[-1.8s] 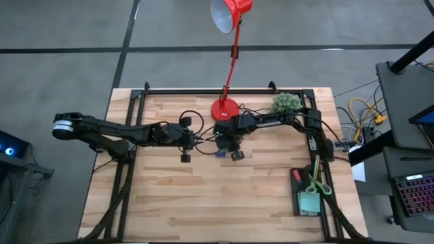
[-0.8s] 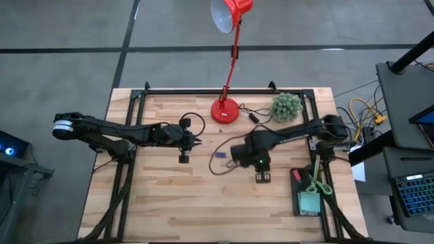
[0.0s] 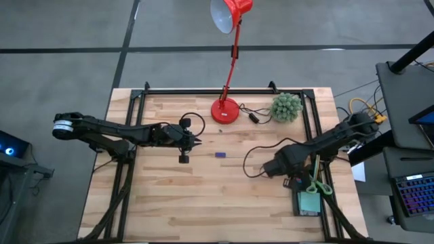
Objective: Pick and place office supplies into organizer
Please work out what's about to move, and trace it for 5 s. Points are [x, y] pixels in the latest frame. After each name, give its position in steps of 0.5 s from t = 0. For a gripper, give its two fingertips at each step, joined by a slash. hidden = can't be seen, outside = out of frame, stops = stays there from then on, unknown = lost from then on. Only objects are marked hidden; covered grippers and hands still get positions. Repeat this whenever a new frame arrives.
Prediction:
robot's right gripper: [298, 173]/[298, 172] [300, 175]/[300, 174] [300, 178]/[302, 172] [285, 172]/[287, 165] [231, 165]/[231, 156] [220, 159]/[219, 150] [220, 159]/[220, 150] [223, 159]/[223, 155] [224, 159]/[224, 157] [232, 158]/[232, 156] [257, 165]/[257, 163]

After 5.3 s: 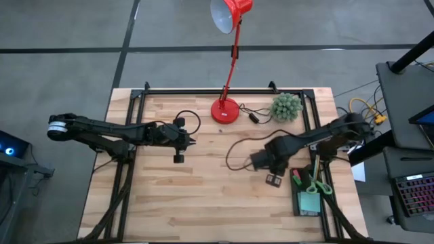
robot's right gripper: [278, 171]/[279, 169] [298, 176]/[299, 174] [298, 178]/[300, 176] [297, 180]/[301, 175] [283, 170]/[287, 163] [241, 161]/[241, 153] [229, 139]/[228, 131] [225, 134]/[222, 127] [222, 130]/[218, 125] [223, 134]/[219, 129] [224, 134]/[219, 129]

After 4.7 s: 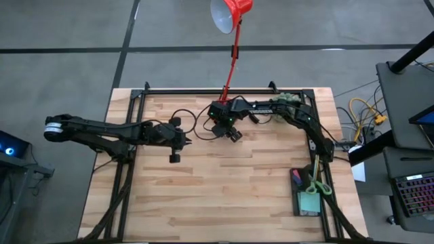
robot's right gripper: [223, 135]/[218, 129] [224, 134]/[221, 129] [224, 134]/[221, 130] [221, 133]/[220, 130] [221, 133]/[220, 130] [222, 133]/[221, 131] [224, 133]/[223, 132] [233, 139]/[232, 138] [253, 160]/[253, 158] [278, 169]/[279, 167] [292, 174]/[293, 173]

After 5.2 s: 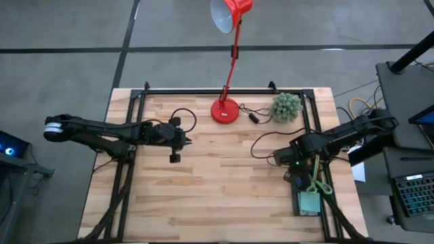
robot's left gripper: [193, 141]/[193, 142] [193, 141]/[193, 142] [195, 140]/[195, 141] [198, 137]/[198, 138] [202, 134]/[202, 135] [186, 131]/[186, 132] [170, 142]/[170, 144] [171, 143]/[170, 145] [173, 145]/[173, 146] stops
robot's right gripper: [295, 175]/[296, 174] [300, 175]/[302, 171] [253, 161]/[253, 156] [255, 140]/[255, 139] [270, 141]/[270, 141] [274, 141]/[274, 141] stops

